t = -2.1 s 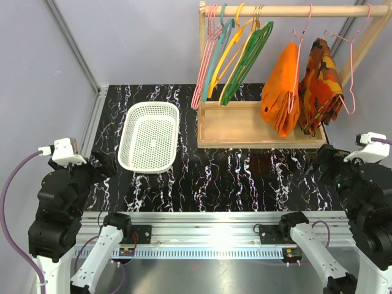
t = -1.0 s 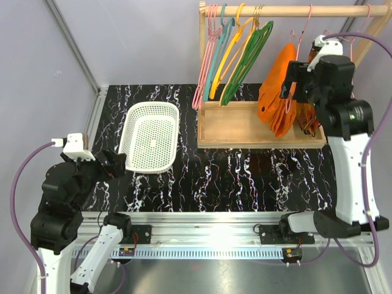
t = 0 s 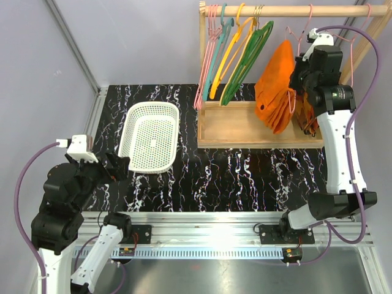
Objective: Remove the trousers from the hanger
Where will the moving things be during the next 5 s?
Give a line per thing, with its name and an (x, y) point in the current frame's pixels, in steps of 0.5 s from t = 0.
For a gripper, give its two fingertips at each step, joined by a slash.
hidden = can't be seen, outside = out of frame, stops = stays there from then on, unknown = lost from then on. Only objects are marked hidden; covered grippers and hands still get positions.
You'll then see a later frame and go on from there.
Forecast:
orange trousers: (276, 90) (281, 99) (285, 82) (284, 104) (275, 142) (278, 158) (278, 155) (283, 152) (277, 155) stops
pink wire hanger: (296, 59) (298, 62) (305, 47) (313, 72) (302, 118) (302, 137) (305, 137) (308, 137) (306, 138) (305, 137) (303, 135)
robot's left gripper: (104, 158)/(129, 157) (107, 156)/(131, 157) (111, 144)/(135, 147) (118, 114)/(142, 120) (169, 132)/(193, 150) (247, 161)/(273, 181) (267, 155)/(292, 169) (273, 154)/(294, 167) (277, 154)/(295, 165) (275, 151)/(292, 160) (281, 152)/(287, 155)
robot's right gripper: (293, 77)/(293, 77) (300, 69)/(300, 69) (309, 50)/(309, 50) (314, 78)/(314, 78) (300, 126)/(300, 126) (302, 147)/(302, 147) (308, 146)/(308, 146) (309, 146)/(309, 146) (307, 146)/(307, 146) (306, 146)/(306, 146) (304, 144)/(304, 144)

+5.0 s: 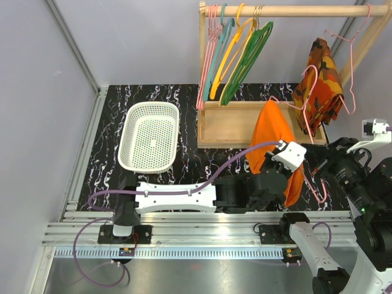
orange trousers: (274, 153) (264, 150) (237, 144) (176, 138) (141, 126) (131, 129) (129, 137) (147, 140) stops
pink wire hanger: (303, 135) (295, 135) (288, 143) (285, 145) (287, 140) (288, 136) (287, 135) (286, 136) (283, 139) (283, 137) (284, 133)
robot's left gripper: (283, 152)/(287, 154) (269, 146)/(270, 147) (230, 125)/(232, 125) (161, 93)/(163, 94) (119, 88)/(121, 88) (106, 103)/(108, 103) (118, 111)/(119, 111) (146, 114)/(147, 114) (159, 120)/(159, 120) (152, 120)/(170, 118) (149, 150)/(167, 143)
robot's right gripper: (304, 144)/(304, 144) (297, 145)/(297, 145) (289, 154)/(289, 154) (290, 158)/(290, 158) (293, 151)/(293, 151) (294, 148)/(294, 148) (292, 148)/(292, 148) (292, 150)/(292, 150) (289, 151)/(289, 151) (287, 151)/(287, 151) (291, 146)/(291, 146)

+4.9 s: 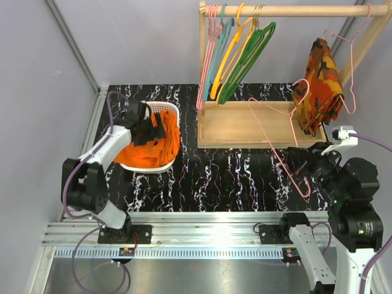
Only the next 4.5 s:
pink wire hanger: (284, 135) (288, 120) (297, 96) (300, 65) (298, 55) (295, 57) (296, 57) (293, 58) stops
robot's left gripper: (147, 143)/(165, 137) (151, 150)/(168, 142) (131, 123)/(151, 115) (107, 148)/(131, 143) (103, 154)/(126, 148) (87, 159)/(111, 148) (87, 159)/(111, 149) (75, 158)/(102, 148) (77, 171)/(104, 164) unknown
robot's right gripper: (290, 148)/(290, 148) (290, 139)/(290, 139) (301, 113)/(301, 113) (302, 81)/(302, 81) (300, 69)/(300, 69) (294, 71)/(307, 71) (296, 95)/(326, 96) (290, 147)/(317, 146) (291, 168)/(318, 166) unknown

